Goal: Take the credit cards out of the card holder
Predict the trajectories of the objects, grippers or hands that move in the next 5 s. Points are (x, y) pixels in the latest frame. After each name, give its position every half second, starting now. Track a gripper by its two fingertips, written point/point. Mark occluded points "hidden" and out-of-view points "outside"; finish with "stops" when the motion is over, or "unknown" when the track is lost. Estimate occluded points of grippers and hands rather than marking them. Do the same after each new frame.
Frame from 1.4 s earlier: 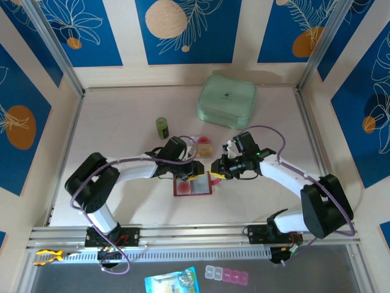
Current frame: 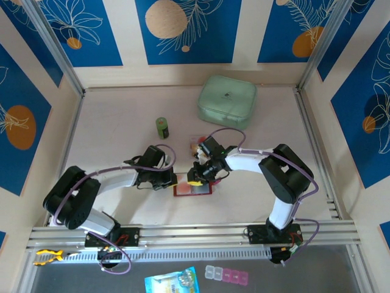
red and white credit card: (183, 184) (183, 184) (184, 184) (184, 184) (185, 184) (185, 184) (185, 184) (191, 183) (197, 183) stops
robot's right gripper: (188, 182)/(192, 183) (187, 180)/(191, 182) (187, 181)/(191, 182) (189, 181)/(192, 182) (190, 181)/(193, 182) (190, 181)/(193, 182) (190, 182)/(191, 182) (194, 180)/(194, 180) (202, 179)/(202, 179) (200, 179)/(201, 179) (199, 180)/(199, 180)

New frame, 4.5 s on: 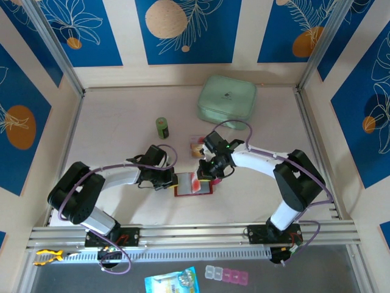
red and white credit card: (196, 182) (196, 183) (198, 170) (200, 157) (202, 143) (202, 135) (202, 140) stops
robot's left gripper: (177, 184)/(177, 184) (182, 184)/(183, 184) (178, 181)/(179, 181) (174, 179)/(175, 178) (169, 180)/(171, 180) (167, 180)/(169, 179) (165, 179)/(167, 178) (146, 173)/(161, 167) (121, 159)/(142, 156) (108, 146)/(130, 145) (107, 142)/(127, 139)
robot's right gripper: (200, 179)/(201, 179) (199, 180)/(199, 180) (200, 177)/(200, 177) (202, 162)/(202, 161) (207, 139)/(207, 139) (206, 132)/(206, 132) (207, 134)/(207, 131) (215, 144)/(223, 128) (230, 152)/(247, 142) (241, 144)/(261, 141) (248, 137)/(268, 137)

